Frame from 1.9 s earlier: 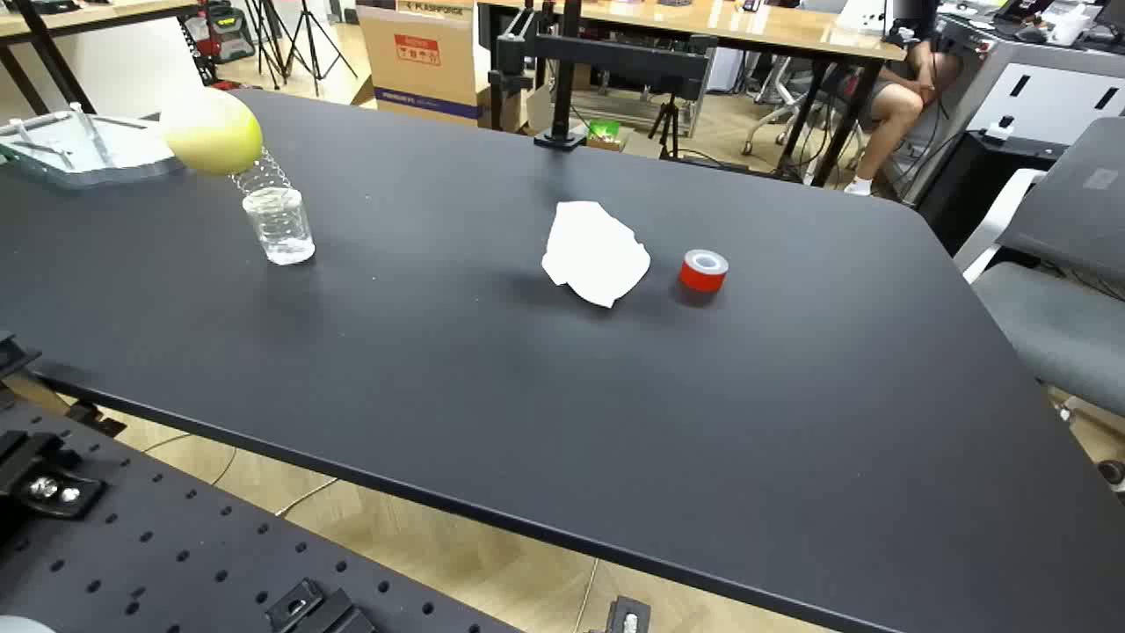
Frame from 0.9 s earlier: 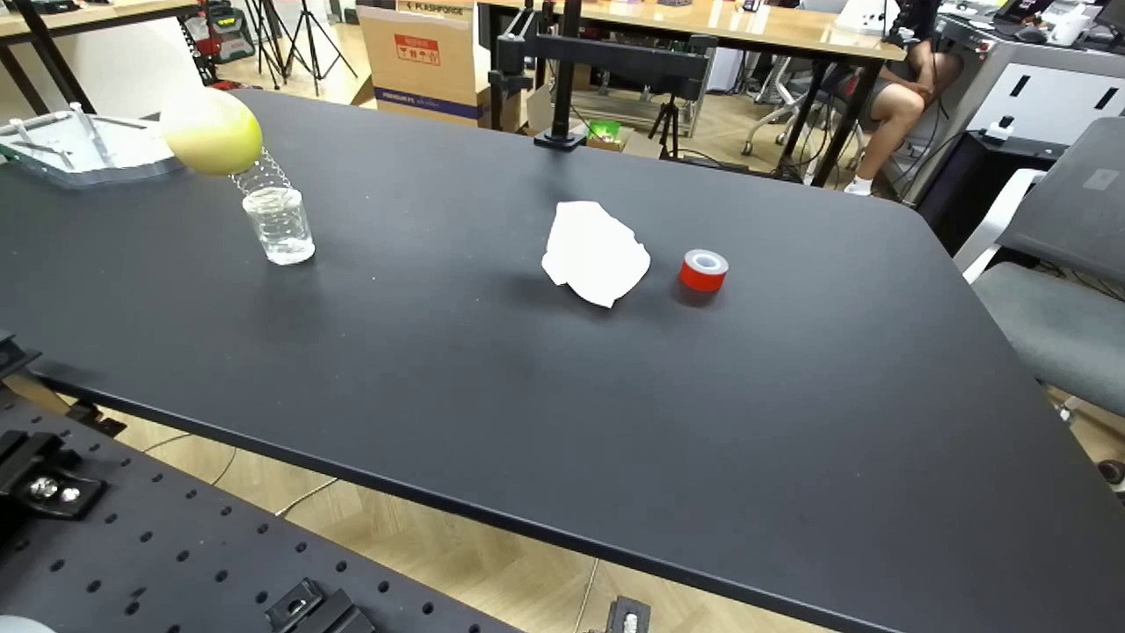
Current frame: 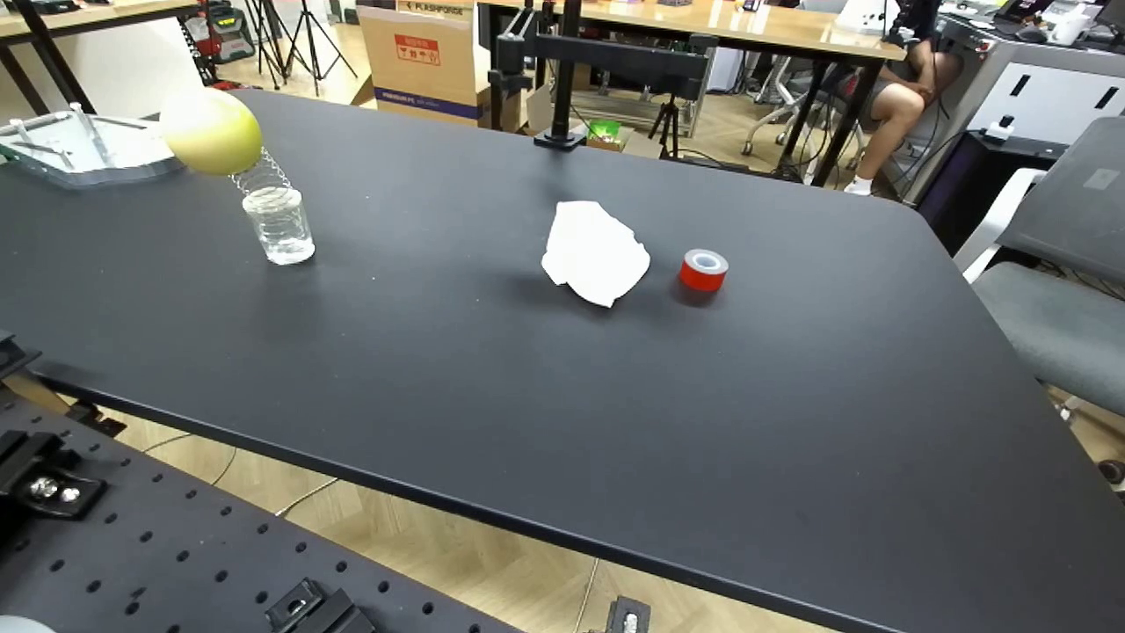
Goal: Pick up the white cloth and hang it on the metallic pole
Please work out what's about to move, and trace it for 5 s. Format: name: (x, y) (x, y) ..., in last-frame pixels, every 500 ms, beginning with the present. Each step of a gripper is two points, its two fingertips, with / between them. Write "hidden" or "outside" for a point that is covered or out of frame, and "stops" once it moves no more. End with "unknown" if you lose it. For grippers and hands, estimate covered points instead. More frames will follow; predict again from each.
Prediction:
black robot gripper: outside outside outside outside (596, 76)/(693, 53) (585, 128)/(673, 104) (573, 188)/(650, 164) (574, 235)/(644, 211) (569, 257)/(631, 232) (581, 250)/(614, 236) (590, 237)/(598, 231)

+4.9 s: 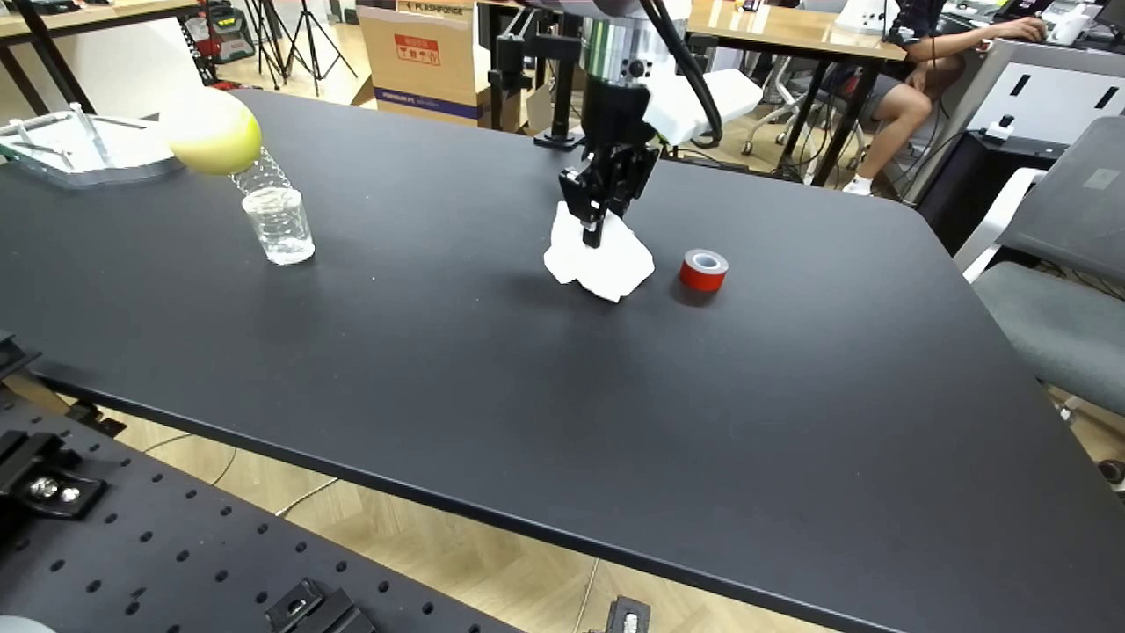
white cloth: (596, 253) (592, 208) (587, 164) (581, 91) (572, 28) (535, 27) (517, 15) (535, 26) (529, 46) (524, 53) (519, 55)
black robot gripper: (591, 244)/(599, 239) (584, 187)/(592, 182) (577, 130)/(584, 125) outside outside outside outside outside outside (476, 18)/(483, 18) (459, 28)/(467, 28)

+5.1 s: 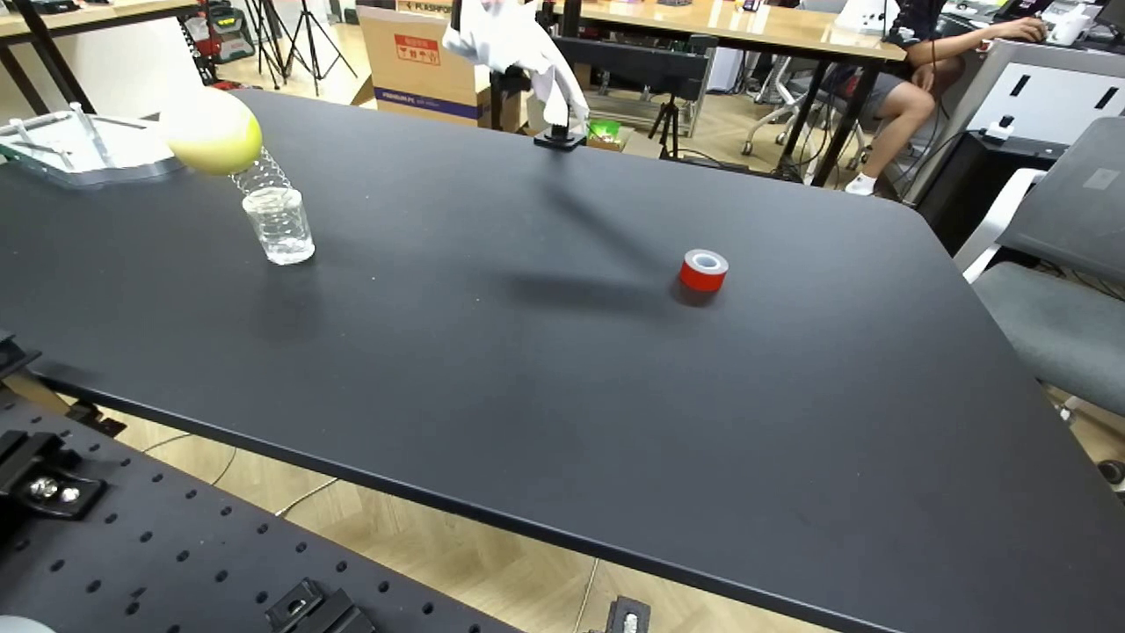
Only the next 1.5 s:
black robot gripper: (455, 30)/(464, 30) (429, 20)/(490, 30) outside outside

